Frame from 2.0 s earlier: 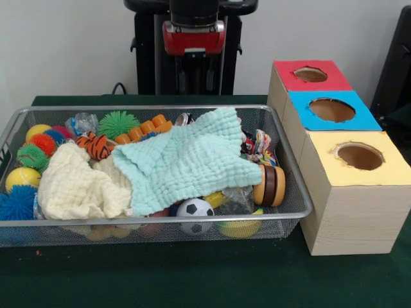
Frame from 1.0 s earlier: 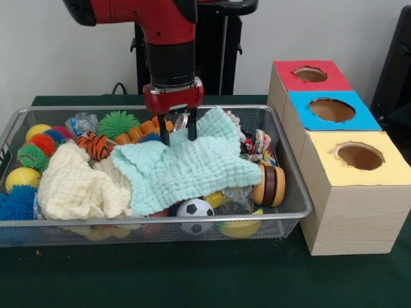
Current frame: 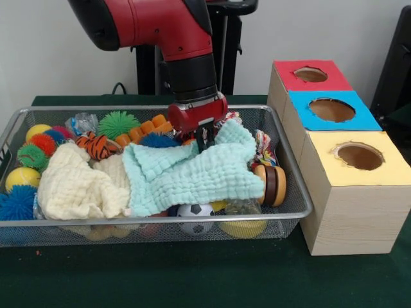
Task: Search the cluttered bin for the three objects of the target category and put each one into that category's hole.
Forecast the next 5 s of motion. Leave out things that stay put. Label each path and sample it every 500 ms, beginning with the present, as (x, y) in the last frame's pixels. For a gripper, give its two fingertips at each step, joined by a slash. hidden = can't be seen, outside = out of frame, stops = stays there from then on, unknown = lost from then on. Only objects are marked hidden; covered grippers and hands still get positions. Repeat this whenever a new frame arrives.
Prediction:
light blue cloth: (191, 170) (185, 172) (171, 170) (173, 168) (175, 167) stops
gripper: (210, 162)/(210, 162) (165, 147)/(165, 147) (122, 146)/(108, 150) (133, 146)/(114, 153) (207, 118)/(192, 128) (250, 92)/(237, 102) (240, 106)/(227, 113) (239, 107)/(227, 113) (240, 111)/(228, 116) (234, 103)/(221, 107) (220, 91)/(204, 94)

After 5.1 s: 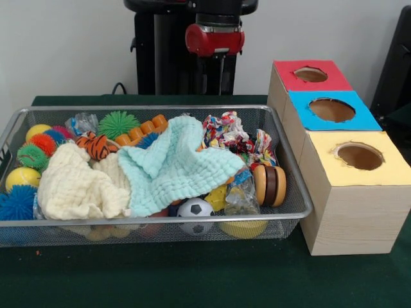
multicolored crumpled paper: (223, 130) (224, 130) (228, 131) (233, 123) (232, 124) (227, 131) (227, 131) (227, 131) (226, 131) (222, 126) (218, 123)
gripper: (220, 91)/(205, 93) (236, 103)/(221, 106) (252, 117)/(238, 121) (237, 127)/(237, 127) (233, 126)/(233, 126) (215, 95)/(215, 95) (229, 94)/(223, 95) (245, 112)/(228, 115) (247, 126)/(232, 128) (234, 125)/(224, 127) (222, 124)/(222, 124)

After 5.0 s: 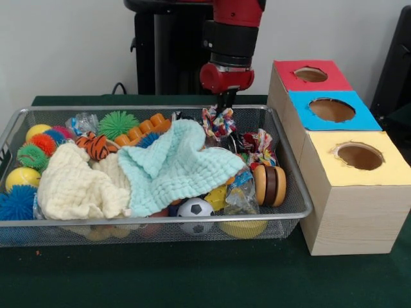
multicolored crumpled paper: (218, 123) (225, 67) (278, 39) (328, 46) (330, 79) (324, 118) (336, 131) (357, 146) (344, 147) (336, 123) (337, 111)
gripper: (222, 124)/(222, 124) (227, 59)/(227, 59) (282, 42)/(282, 42) (339, 43)/(339, 43) (336, 85)/(336, 85) (328, 123)/(328, 123) (342, 135)/(342, 135) (371, 148)/(371, 148) (363, 157)/(339, 157) (358, 134)/(335, 135) (341, 99)/(341, 99)

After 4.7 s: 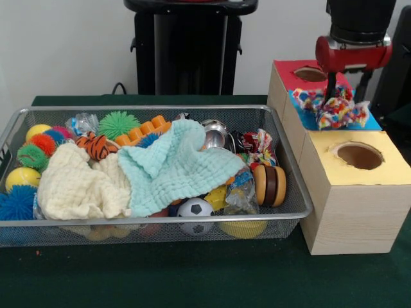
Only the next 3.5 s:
multicolored crumpled paper: (332, 108) (340, 113) (357, 117) (377, 117) (388, 110) (342, 130) (340, 149) (357, 161)
gripper: (348, 102)/(331, 104) (342, 109)/(342, 109) (351, 127)/(351, 127) (380, 113)/(380, 113) (399, 107)/(399, 107) (340, 126)/(340, 126) (336, 162)/(336, 162) (359, 166)/(359, 166)

